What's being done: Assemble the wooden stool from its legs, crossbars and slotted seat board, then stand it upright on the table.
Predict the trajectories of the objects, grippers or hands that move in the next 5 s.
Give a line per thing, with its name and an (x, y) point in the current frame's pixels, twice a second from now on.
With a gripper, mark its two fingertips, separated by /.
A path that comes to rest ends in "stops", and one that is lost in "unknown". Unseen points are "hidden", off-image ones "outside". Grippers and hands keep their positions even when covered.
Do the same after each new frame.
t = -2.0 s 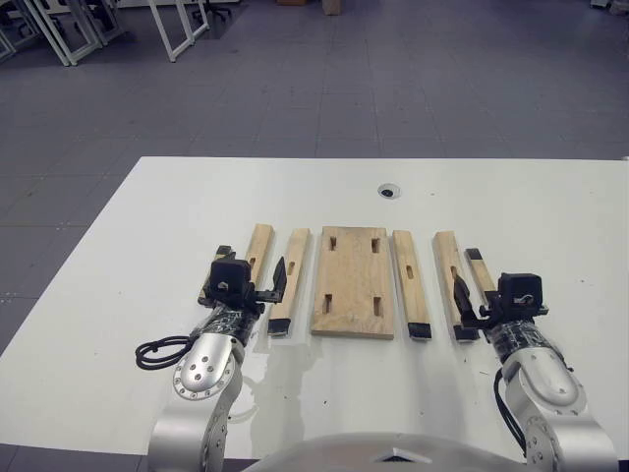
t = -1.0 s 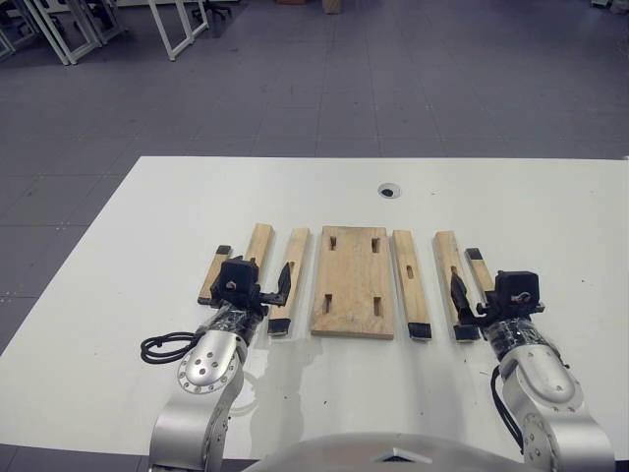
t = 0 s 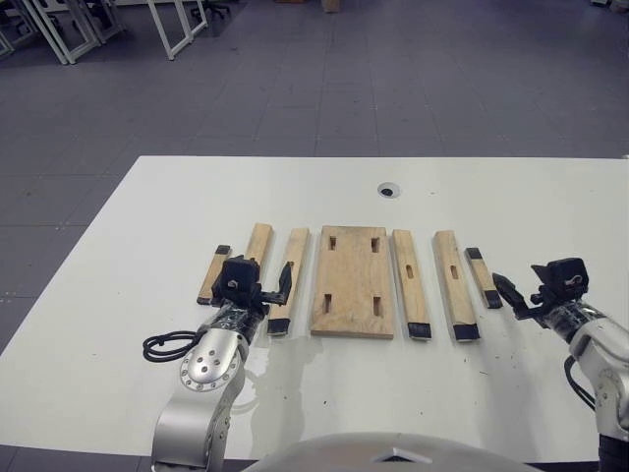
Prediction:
short wooden crossbar with black ends: (484, 277) (484, 277) (459, 257) (417, 223) (377, 214) (340, 243) (339, 244) (296, 231) (234, 222) (238, 238) (239, 243)
left gripper: (240, 256)/(289, 262) (241, 248)/(291, 255) (263, 237)/(304, 241) (299, 223)/(323, 222) (326, 216)/(340, 210) (339, 218)/(352, 206) (335, 218)/(344, 213) (288, 208)/(298, 206) (225, 202)/(237, 200) (229, 219)/(241, 219) (230, 225)/(242, 225)
right gripper: (492, 273)/(532, 265) (480, 290)/(513, 282) (454, 277)/(479, 269) (417, 246)/(435, 238) (381, 238)/(395, 229) (346, 265)/(360, 254) (345, 266)/(358, 255) (358, 264)/(382, 251) (373, 265)/(415, 245) (366, 271)/(411, 247) (367, 271)/(412, 247)

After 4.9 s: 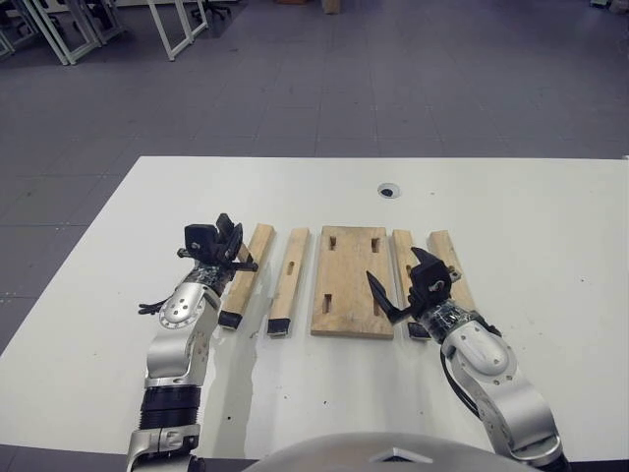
short wooden crossbar with black ends: (238, 242) (242, 250) (246, 252) (244, 251) (244, 251) (244, 251) (250, 251) (268, 253) (282, 231) (289, 174) (297, 117)
slotted wooden stool leg: (248, 275) (255, 284) (258, 284) (258, 284) (258, 284) (258, 284) (259, 284) (261, 282) (277, 259) (312, 202) (347, 146)
left gripper: (229, 223)/(241, 223) (235, 232)/(246, 232) (239, 233)/(250, 233) (211, 177)/(238, 177) (198, 148)/(235, 148) (209, 159)/(245, 159) (217, 144)/(252, 142) (236, 250)/(268, 251) (259, 296)/(288, 298) (291, 250)/(312, 251) (322, 205)/(336, 204)
right gripper: (367, 271)/(412, 247) (370, 267)/(415, 246) (369, 265)/(413, 244) (369, 265)/(414, 245) (370, 265)/(415, 245) (370, 264)/(415, 245) (372, 264)/(417, 245) (375, 264)/(421, 246) (381, 245)/(418, 233) (390, 200)/(406, 203) (398, 154)/(394, 172)

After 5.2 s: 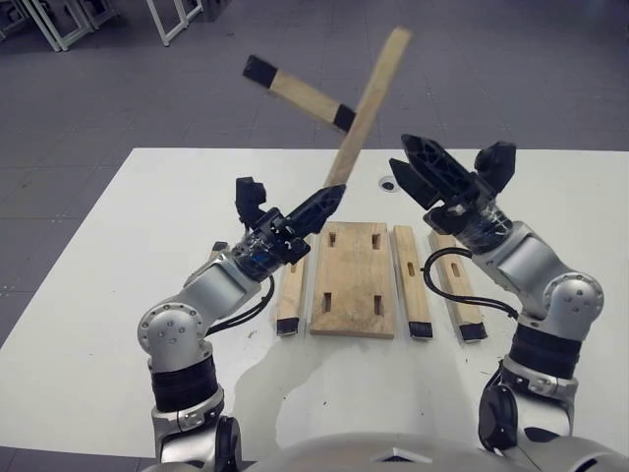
short wooden crossbar with black ends: (300, 94) (356, 115) (367, 129) (396, 143) (395, 149) (375, 194) (373, 225) (362, 238) (369, 231) (376, 223) (374, 221)
slotted wooden stool leg: (362, 123) (420, 149) (427, 166) (441, 176) (440, 177) (424, 210) (419, 241) (411, 247) (417, 236) (423, 230) (422, 228)
slotted wooden stool leg: (294, 280) (294, 280) (294, 280) (294, 280) (291, 280) (279, 279) stops
slotted wooden seat board: (353, 281) (353, 281) (353, 281) (352, 281) (345, 290) (324, 326) (325, 329) (333, 326) (348, 322) (349, 314) (348, 314)
left gripper: (335, 187)/(346, 185) (369, 220)/(380, 219) (352, 237)/(367, 244) (311, 252)/(335, 285) (312, 263)/(316, 315) (292, 285)/(282, 338) (291, 283)/(284, 336) (296, 286)/(296, 339) (312, 288)/(320, 341) (329, 289)/(339, 342) (330, 286)/(343, 338)
right gripper: (402, 136)/(389, 159) (387, 147)/(374, 165) (387, 175)/(381, 182) (406, 180)/(406, 186) (403, 185)/(408, 189) (385, 229)/(398, 224) (383, 260)/(397, 250) (376, 272)/(392, 257) (386, 264)/(399, 247) (395, 267)/(408, 248) (413, 276)/(425, 249)

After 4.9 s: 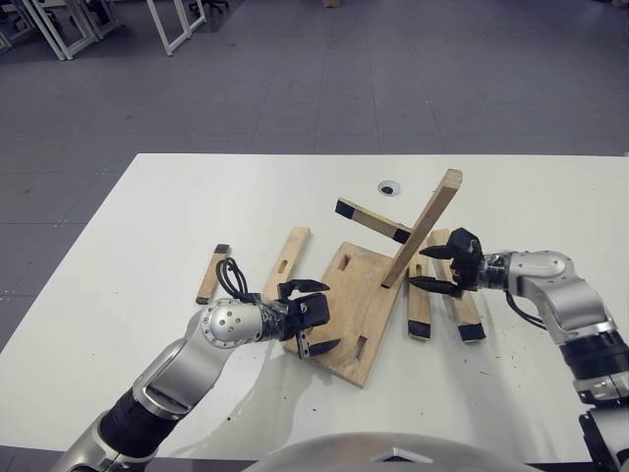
slotted wooden stool leg: (455, 285) (455, 285) (455, 285) (455, 285) (455, 285) (455, 285) (455, 286) (454, 286) (485, 234) (516, 183) (546, 131)
left gripper: (330, 287)/(341, 340) (329, 283)/(349, 330) (327, 278)/(357, 321) (309, 274)/(341, 311) (308, 276)/(340, 311) (313, 280)/(344, 315) (303, 276)/(340, 308) (293, 272)/(336, 301) (304, 264)/(339, 285) (316, 255)/(341, 270) (327, 247)/(344, 255)
right gripper: (409, 280)/(419, 252) (427, 260)/(450, 237) (446, 239)/(481, 222) (481, 136)/(531, 127) (416, 108)/(455, 112) (414, 116)/(452, 120) (430, 220)/(464, 221) (446, 324)/(476, 323) (475, 276)/(501, 278) (504, 229)/(525, 233) (533, 182)/(550, 188)

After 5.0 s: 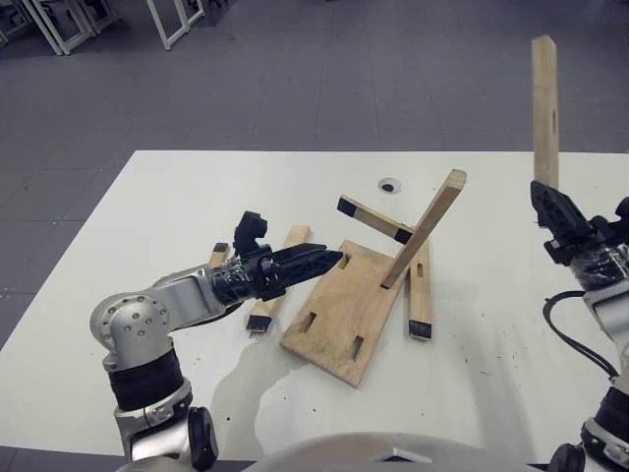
short wooden crossbar with black ends: (375, 220) (375, 221) (375, 221) (375, 221) (375, 221) (375, 221) (371, 226) (359, 238) stops
slotted wooden stool leg: (425, 228) (424, 229) (424, 229) (424, 229) (424, 229) (424, 229) (418, 227) (404, 221) stops
slotted wooden seat board: (346, 314) (346, 314) (346, 314) (346, 314) (346, 314) (346, 314) (356, 319) (381, 332) (388, 332) stops
slotted wooden stool leg: (546, 131) (387, 177) (332, 212) (321, 215) (296, 199) (279, 182) (277, 185) (282, 223) (289, 247) (301, 246) (311, 243)
left gripper: (327, 247)/(344, 255) (359, 239)/(358, 251) (357, 230)/(370, 235) (344, 219)/(358, 222) (318, 197)/(330, 198) (303, 178)/(314, 178) (307, 185)/(318, 187) (316, 223)/(323, 234) (313, 246)/(320, 261) (322, 244)/(330, 259) (328, 244)/(338, 261)
right gripper: (533, 182)/(550, 188) (425, 256)/(441, 245) (386, 290)/(401, 271) (384, 300)/(401, 280) (386, 308)/(407, 286) (376, 326)/(398, 298) (376, 348)/(395, 309) (421, 355)/(429, 309) (429, 352)/(434, 306) stops

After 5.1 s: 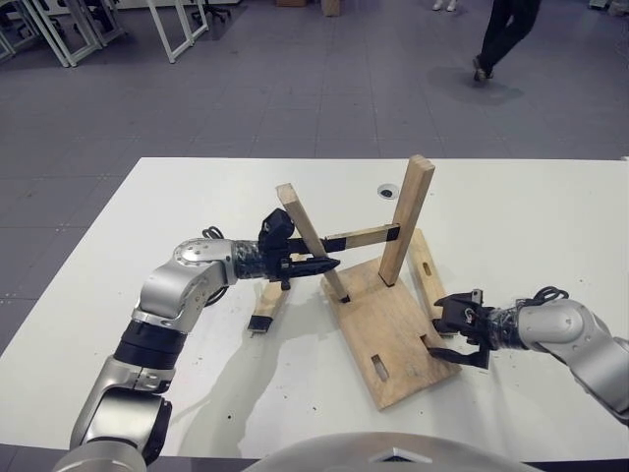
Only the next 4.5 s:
slotted wooden stool leg: (407, 220) (405, 216) (407, 215) (412, 215) (416, 214) (408, 212) (404, 215) (415, 220) (418, 221) (421, 221)
slotted wooden seat board: (387, 330) (386, 325) (385, 324) (385, 324) (385, 321) (378, 315) (371, 315) (375, 320) stops
slotted wooden stool leg: (313, 243) (315, 239) (317, 237) (320, 236) (322, 233) (315, 229) (310, 227) (319, 228) stops
left gripper: (329, 244)/(340, 262) (331, 241)/(342, 258) (333, 239)/(343, 257) (335, 238)/(346, 256) (336, 236)/(347, 254) (329, 231)/(340, 250) (325, 229)/(335, 251) (333, 230)/(342, 252) (303, 173)/(324, 194) (264, 101)/(301, 120)
right gripper: (428, 350)/(433, 304) (437, 330)/(444, 285) (384, 254)/(401, 228) (329, 188)/(354, 179) (375, 232)/(395, 224) (430, 255)/(446, 244) (391, 253)/(403, 236) (372, 331)/(376, 308) (367, 340)/(372, 318) (367, 333)/(373, 311)

